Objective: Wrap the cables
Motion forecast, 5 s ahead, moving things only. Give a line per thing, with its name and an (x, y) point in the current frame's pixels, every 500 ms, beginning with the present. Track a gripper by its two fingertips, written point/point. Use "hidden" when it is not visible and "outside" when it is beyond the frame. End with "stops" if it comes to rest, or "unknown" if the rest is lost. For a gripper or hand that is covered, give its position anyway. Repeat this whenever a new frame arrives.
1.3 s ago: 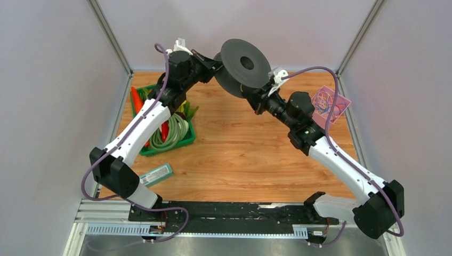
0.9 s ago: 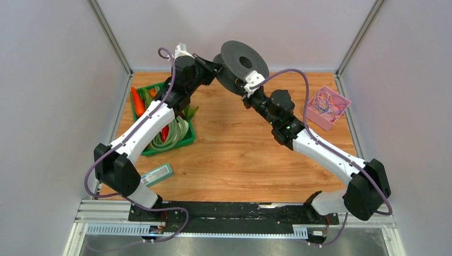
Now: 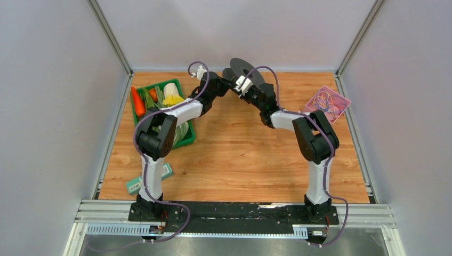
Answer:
dark grey cable spool: (242, 76) (240, 74) (241, 72) (242, 71) (242, 72) (239, 74) (235, 75) stops
robot's left gripper: (233, 82)/(233, 82) (233, 83)/(233, 83) (235, 84)/(235, 84) (235, 84)/(235, 84) (236, 83)/(236, 83) (237, 92)/(238, 90) (233, 104)/(236, 98) (230, 110)/(235, 104) (232, 113)/(238, 107) (235, 109)/(242, 103) (221, 98)/(231, 96)
robot's right gripper: (242, 86)/(242, 86) (241, 83)/(241, 83) (242, 83)/(242, 83) (243, 82)/(243, 82) (243, 81)/(243, 81) (243, 82)/(243, 82) (243, 80)/(243, 80) (243, 81)/(243, 80) (248, 83)/(249, 81) (254, 92)/(257, 85) (262, 87)/(271, 74)

